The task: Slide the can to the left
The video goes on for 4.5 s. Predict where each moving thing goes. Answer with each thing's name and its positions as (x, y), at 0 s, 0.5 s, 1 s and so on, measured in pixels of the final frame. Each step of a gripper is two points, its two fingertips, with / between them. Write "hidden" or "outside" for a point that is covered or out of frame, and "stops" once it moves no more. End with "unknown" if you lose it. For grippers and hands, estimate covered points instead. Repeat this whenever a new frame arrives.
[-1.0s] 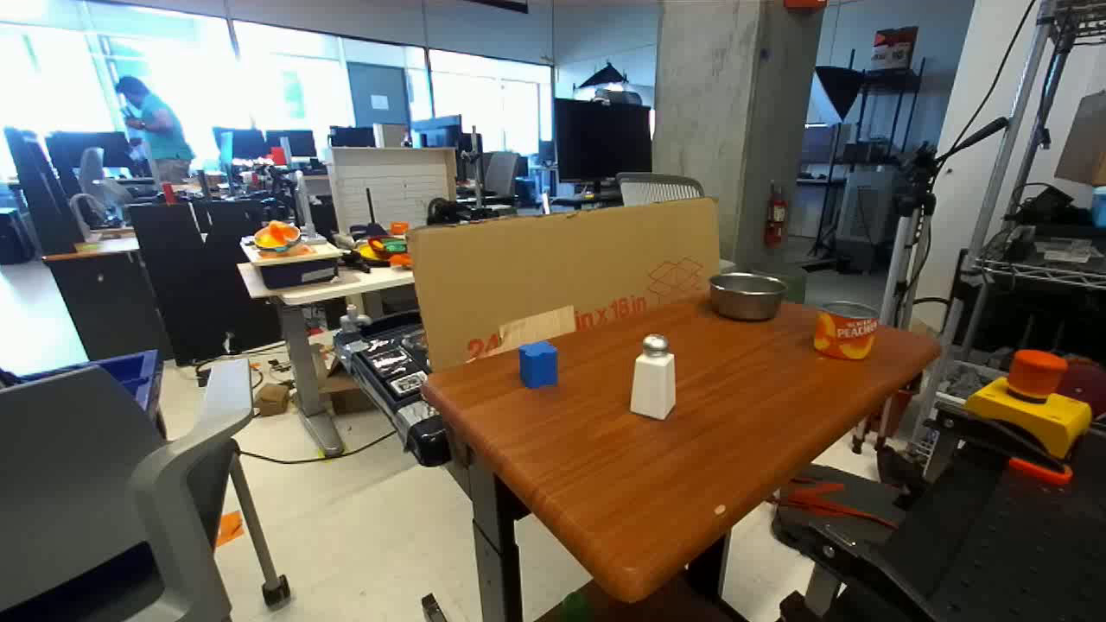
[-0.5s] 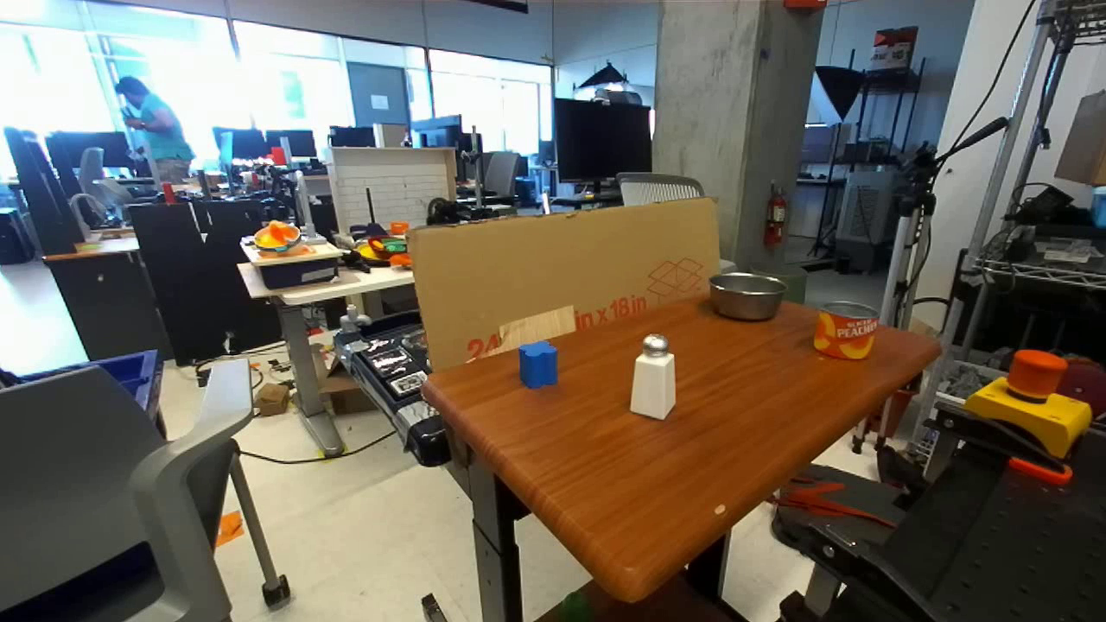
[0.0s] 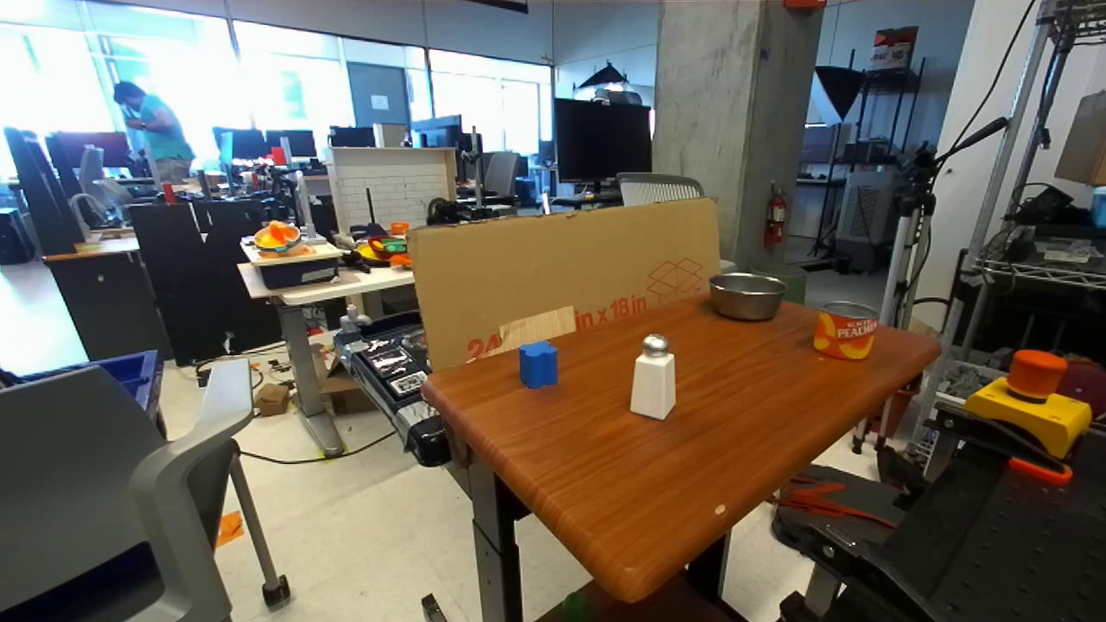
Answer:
orange peach can: (845, 330) (845, 330) (845, 330) (845, 330) (845, 330) (845, 330) (797, 341) (746, 353) (709, 365) (700, 368)
gripper: outside outside (1090, 113)/(1024, 126) (1009, 192)/(952, 213) (954, 234)/(907, 261) (946, 270)/(904, 301) (920, 287)/(882, 321) (818, 293)/(780, 327) (768, 311)/(726, 345) (774, 264)/(729, 293)

